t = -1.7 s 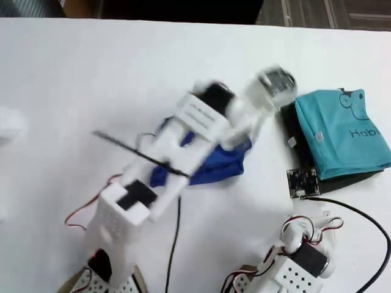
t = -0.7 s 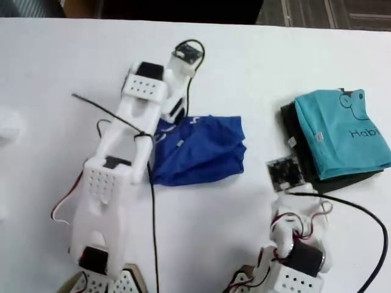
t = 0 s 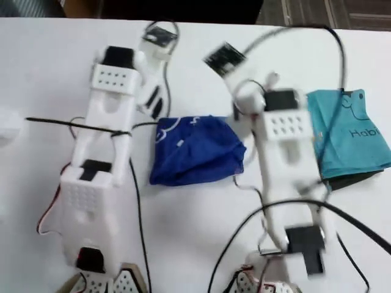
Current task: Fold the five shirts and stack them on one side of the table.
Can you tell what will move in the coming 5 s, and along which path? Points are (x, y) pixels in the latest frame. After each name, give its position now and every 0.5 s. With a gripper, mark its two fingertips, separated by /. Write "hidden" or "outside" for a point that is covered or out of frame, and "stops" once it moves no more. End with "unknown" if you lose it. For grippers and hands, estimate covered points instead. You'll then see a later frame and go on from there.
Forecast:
left gripper: (144, 118)/(154, 121) (122, 117)/(134, 118) (109, 117)/(122, 118) (110, 119)/(123, 120) (110, 121)/(124, 123) (110, 123)/(124, 125) (110, 123)/(124, 125) (110, 123)/(124, 125) (107, 123)/(122, 125) (105, 123)/(120, 125) (103, 123)/(118, 125)
right gripper: (238, 134)/(252, 127) (215, 131)/(227, 124) (201, 130)/(212, 123) (201, 131)/(211, 125) (201, 133)/(210, 128) (206, 141)/(213, 137) (216, 157)/(223, 153) (224, 167)/(231, 163) (224, 154)/(233, 150) (225, 141)/(235, 136) (224, 133)/(235, 127)

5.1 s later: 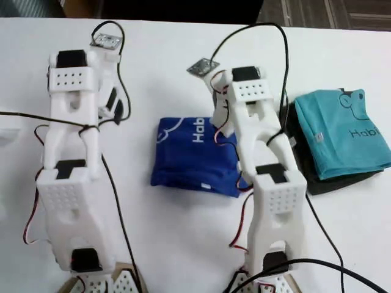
blue shirt: (201, 156) (201, 156) (201, 156) (201, 152) (200, 151) (200, 153) (209, 157) (224, 164) (239, 170) stops
left gripper: (103, 123)/(118, 125) (102, 123)/(117, 124) (101, 123)/(116, 124) (100, 123)/(115, 123) (100, 123)/(115, 123) (95, 123)/(110, 124) (92, 124)/(106, 124) (93, 125)/(107, 125) (93, 125)/(107, 126) (95, 126)/(109, 128) (96, 126)/(110, 128)
right gripper: (224, 135)/(234, 129) (227, 129)/(236, 125) (229, 130)/(236, 126) (229, 125)/(236, 122) (218, 120)/(228, 116) (198, 129)/(211, 123) (205, 141)/(217, 136) (230, 151)/(240, 147) (255, 161)/(263, 158) stops

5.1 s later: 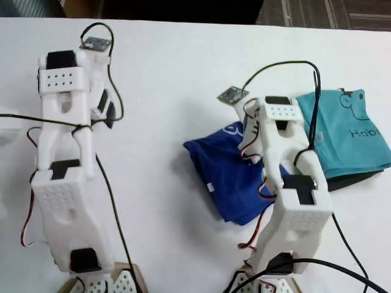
blue shirt: (239, 168) (239, 168) (239, 175) (239, 176) (235, 168) (244, 156) (247, 157) (285, 143) (301, 127) (318, 120) (329, 122)
right gripper: (252, 164)/(265, 159) (252, 163)/(263, 160) (252, 168)/(261, 165) (252, 168)/(261, 165) (252, 155)/(261, 152) (254, 144)/(262, 140) (259, 145)/(267, 142) (295, 138)/(303, 137) (303, 127)/(311, 126) (319, 121)/(327, 120) (335, 120)/(343, 120)

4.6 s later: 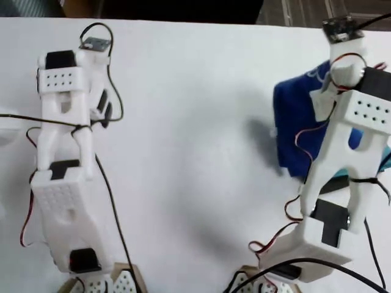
blue shirt: (320, 120) (331, 122) (341, 124) (350, 126) (354, 127) (352, 128) stops
left gripper: (96, 126)/(105, 128) (96, 126)/(105, 128) (96, 126)/(105, 128) (96, 126)/(105, 128) (96, 126)/(105, 128) (96, 126)/(105, 128) (96, 126)/(105, 128) (94, 126)/(104, 128) (93, 126)/(102, 128) (91, 126)/(100, 128) (88, 126)/(97, 128)
right gripper: (321, 120)/(330, 120) (337, 120)/(345, 120) (352, 119)/(360, 120) (356, 117)/(366, 119) (342, 114)/(355, 117) (326, 109)/(339, 111) (310, 104)/(323, 106) (307, 104)/(320, 106) (304, 104)/(318, 106) (304, 105)/(316, 107) (310, 110)/(319, 111)

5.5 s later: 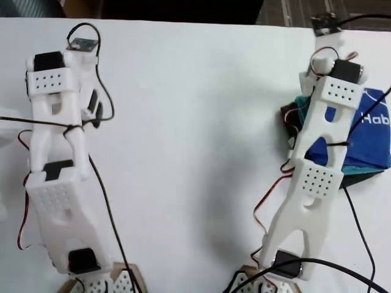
white shirt: (6, 127) (6, 127) (6, 127) (6, 127) (6, 127) (6, 127) (71, 134) (152, 143) (159, 136) stops
left gripper: (87, 126)/(96, 128) (87, 126)/(96, 128) (87, 126)/(96, 127) (38, 115)/(47, 113) outside outside outside (163, 129)/(172, 133) (117, 115)/(129, 117) (84, 132)/(101, 131) (99, 134)/(117, 135)
right gripper: (307, 103)/(316, 105) (301, 110)/(310, 109) (299, 106)/(310, 106) (310, 87)/(324, 89) (285, 148)/(299, 144) (283, 176)/(297, 170) (281, 181)/(294, 174) (276, 183)/(289, 177) (244, 177)/(256, 170) (168, 183)/(178, 172) (185, 178)/(196, 167)

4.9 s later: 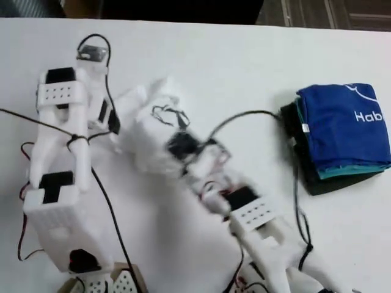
white shirt: (158, 133) (159, 132) (160, 132) (171, 130) (182, 129) (187, 130) (188, 130) (187, 127) stops
left gripper: (98, 134)/(117, 135) (100, 135)/(118, 136) (101, 136)/(119, 138) (102, 137)/(120, 139) (103, 137)/(120, 140) (106, 139)/(125, 142) (109, 141)/(129, 144) stops
right gripper: (188, 178)/(199, 167) (177, 177)/(187, 168) (167, 176)/(175, 168) (202, 162)/(209, 156) (234, 156)/(244, 151) (206, 170)/(217, 161) (181, 165)/(191, 156) (176, 144)/(184, 137) (168, 140)/(177, 133) (159, 148)/(168, 140) (150, 156)/(160, 146)

